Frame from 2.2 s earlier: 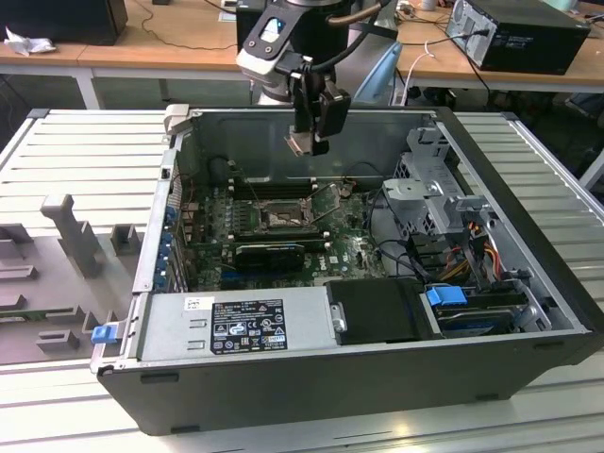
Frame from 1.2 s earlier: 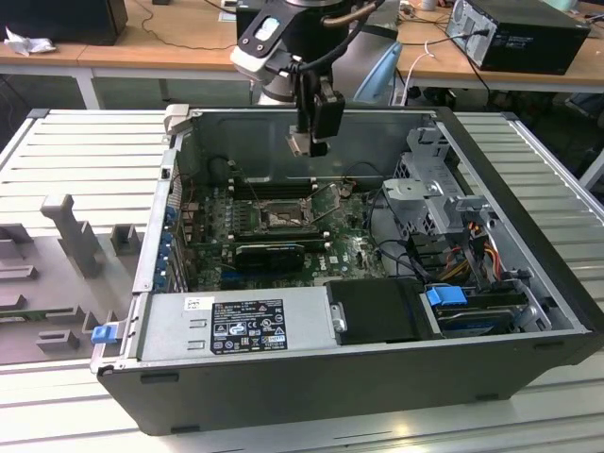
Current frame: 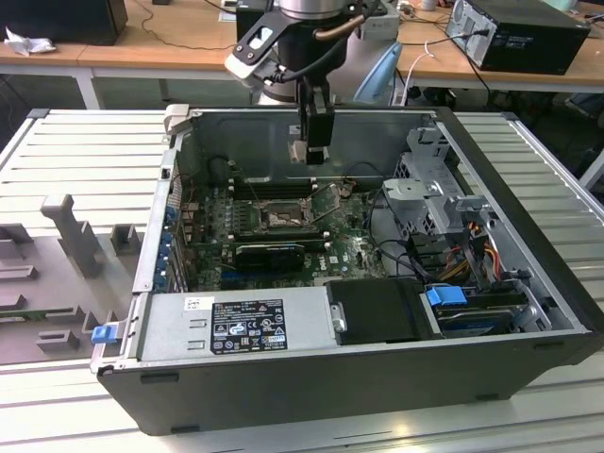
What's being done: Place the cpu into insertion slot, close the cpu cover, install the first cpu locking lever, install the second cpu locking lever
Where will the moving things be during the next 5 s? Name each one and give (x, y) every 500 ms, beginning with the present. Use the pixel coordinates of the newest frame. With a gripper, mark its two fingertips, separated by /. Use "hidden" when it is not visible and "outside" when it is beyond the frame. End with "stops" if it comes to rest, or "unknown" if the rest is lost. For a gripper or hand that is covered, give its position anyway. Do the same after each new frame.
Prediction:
silver CPU chip: (309, 151) (308, 155) (308, 157) (307, 162) (306, 165) (306, 169) (305, 172) (304, 176) (304, 179) (303, 183) (300, 187)
gripper: (314, 165)/(309, 145) (314, 170)/(309, 150) (313, 171)/(309, 151) (313, 175)/(308, 155) (312, 181)/(307, 161) (310, 184)/(306, 164) (310, 187)/(305, 166) (309, 189)/(305, 168) (309, 193)/(305, 173) (309, 197)/(303, 177) (301, 202)/(296, 181)

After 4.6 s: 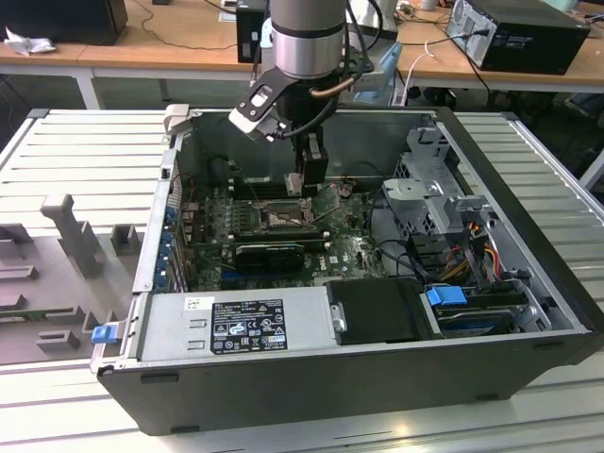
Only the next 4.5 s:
silver CPU chip: (303, 184) (299, 188) (294, 193) (292, 196) (290, 200) (288, 204) (287, 207) stops
gripper: (308, 198)/(303, 178) (300, 202)/(295, 182) (299, 207)/(294, 186) (298, 208)/(294, 188) (295, 214)/(292, 194) (294, 218)/(291, 198) (289, 220)/(286, 201) stops

